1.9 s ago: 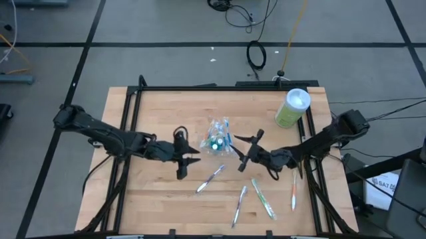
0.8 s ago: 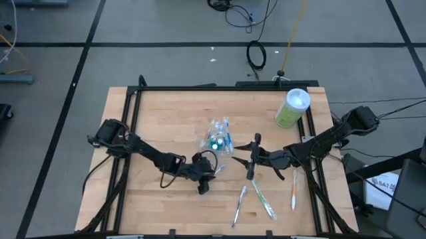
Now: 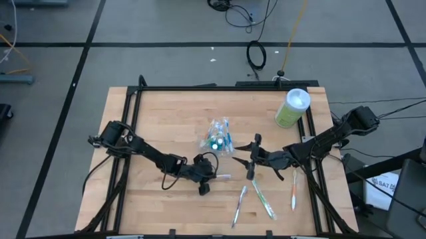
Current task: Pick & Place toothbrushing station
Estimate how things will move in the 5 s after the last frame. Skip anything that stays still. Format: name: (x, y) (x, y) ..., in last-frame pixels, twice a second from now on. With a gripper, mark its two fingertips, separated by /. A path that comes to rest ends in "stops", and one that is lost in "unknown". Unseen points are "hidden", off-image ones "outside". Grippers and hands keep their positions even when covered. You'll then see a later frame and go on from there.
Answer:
blue and white toothbrush: (212, 176) (210, 166) (207, 140) (208, 136) (209, 132) (210, 129) (208, 132) stops
robot's left gripper: (212, 177)/(212, 177) (215, 172)/(216, 173) (205, 134)/(205, 134) (206, 127)/(206, 127) (210, 130)/(210, 130) (211, 128)/(211, 128) (209, 135)/(209, 135) (205, 136)/(206, 137) (203, 135)/(207, 138) (199, 133)/(205, 140) (207, 126)/(212, 133)

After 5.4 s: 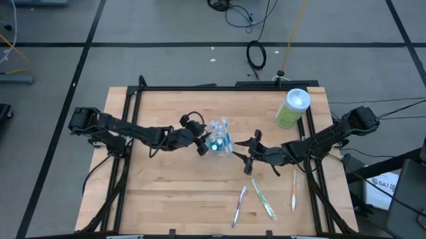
blue and white toothbrush: (209, 135) (210, 136) (206, 134) (198, 135) stops
robot's left gripper: (206, 125)/(211, 132) (209, 130)/(210, 132) (206, 127)/(206, 128) (198, 131)/(198, 131) (198, 133)/(198, 134) (199, 137)/(202, 141) stops
robot's right gripper: (232, 152)/(235, 144) (233, 152)/(235, 144) (233, 152)/(235, 144) (233, 151)/(235, 143) (232, 146)/(235, 138) (232, 146)/(235, 138) (231, 154)/(232, 146) (232, 171)/(232, 164) (236, 182)/(238, 176) (244, 198)/(243, 191) (245, 197)/(241, 190)

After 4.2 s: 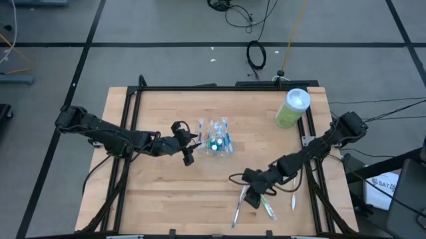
purple and white toothbrush: (239, 206) (239, 206) (238, 206) (232, 197) (223, 183) (216, 172) (215, 173) (214, 171) (212, 169) (211, 167) (213, 160)
robot's left gripper: (198, 136)/(201, 143) (198, 136)/(201, 143) (199, 138)/(202, 146) (201, 143)/(203, 151) (204, 154)/(205, 160) (211, 162)/(213, 168) (214, 164)/(215, 170) (215, 162)/(216, 169) (215, 163)/(216, 170) (215, 166)/(215, 168) (215, 163)/(215, 163)
robot's right gripper: (244, 199)/(246, 193) (245, 200)/(242, 193) (244, 194)/(241, 190) (241, 190)/(240, 189) (224, 171)/(224, 171) (217, 164)/(216, 164) (218, 164)/(218, 165) (223, 160)/(223, 160) (220, 155)/(220, 155) (220, 157)/(219, 157) (222, 157)/(222, 154)

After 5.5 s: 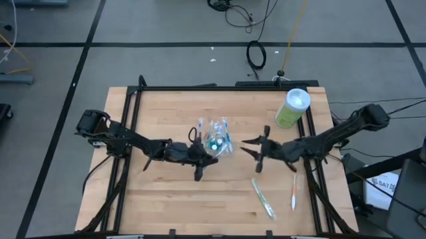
purple and white toothbrush: (214, 159) (216, 154) (217, 151) (217, 151) (221, 147) (229, 142) (236, 137) (232, 137) stops
robot's left gripper: (217, 160)/(218, 161) (220, 152)/(220, 153) (221, 153)/(221, 153) (221, 153)/(221, 153) (221, 152)/(221, 154) (219, 152)/(220, 157) stops
robot's right gripper: (240, 147)/(242, 142) (237, 156)/(237, 147) (222, 154)/(221, 143) (216, 149)/(216, 143) (216, 148)/(216, 147) (220, 152)/(220, 151) (235, 133)/(236, 133) (231, 138)/(231, 137) (229, 143)/(230, 139) (234, 145)/(236, 138) (246, 177)/(246, 169)

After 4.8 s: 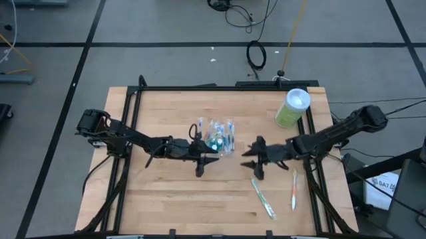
green wrapped toothbrush: (264, 199) (264, 199) (264, 199) (262, 190) (251, 176) (234, 158) (226, 152) (220, 150) (217, 149) (217, 148) (214, 144)
robot's left gripper: (218, 153)/(218, 159) (218, 151)/(219, 158) (218, 150)/(219, 156) (218, 150)/(219, 156) (218, 151)/(218, 157) (220, 156)/(220, 163) (222, 148)/(222, 155) (222, 146)/(222, 156) (221, 149)/(222, 154) (221, 151)/(221, 152) (210, 143)/(210, 143)
robot's right gripper: (241, 163)/(242, 155) (256, 190)/(258, 183) (254, 190)/(257, 183) (253, 185)/(254, 181) (245, 180)/(245, 180) (230, 158)/(230, 158) (224, 149)/(224, 149) (219, 146)/(219, 146) (213, 147)/(213, 147) (214, 149)/(214, 146) (225, 153)/(225, 147)

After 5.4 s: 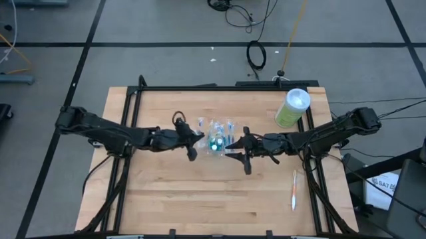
robot's left gripper: (204, 134)/(204, 134) (206, 139)/(206, 139) (204, 139)/(204, 141) (200, 138)/(203, 143) (199, 134)/(202, 140) (200, 135)/(200, 137) (201, 138)/(201, 139) (201, 139)/(202, 141) (200, 137)/(203, 145) (193, 137)/(196, 146) (184, 140)/(187, 149)
robot's right gripper: (225, 153)/(226, 148) (225, 153)/(226, 148) (225, 153)/(226, 148) (225, 153)/(226, 148) (226, 153)/(226, 148) (226, 154)/(226, 148) (226, 154)/(226, 148) (226, 154)/(226, 148) (226, 154)/(226, 148) (226, 154)/(226, 148) (230, 170)/(230, 164)

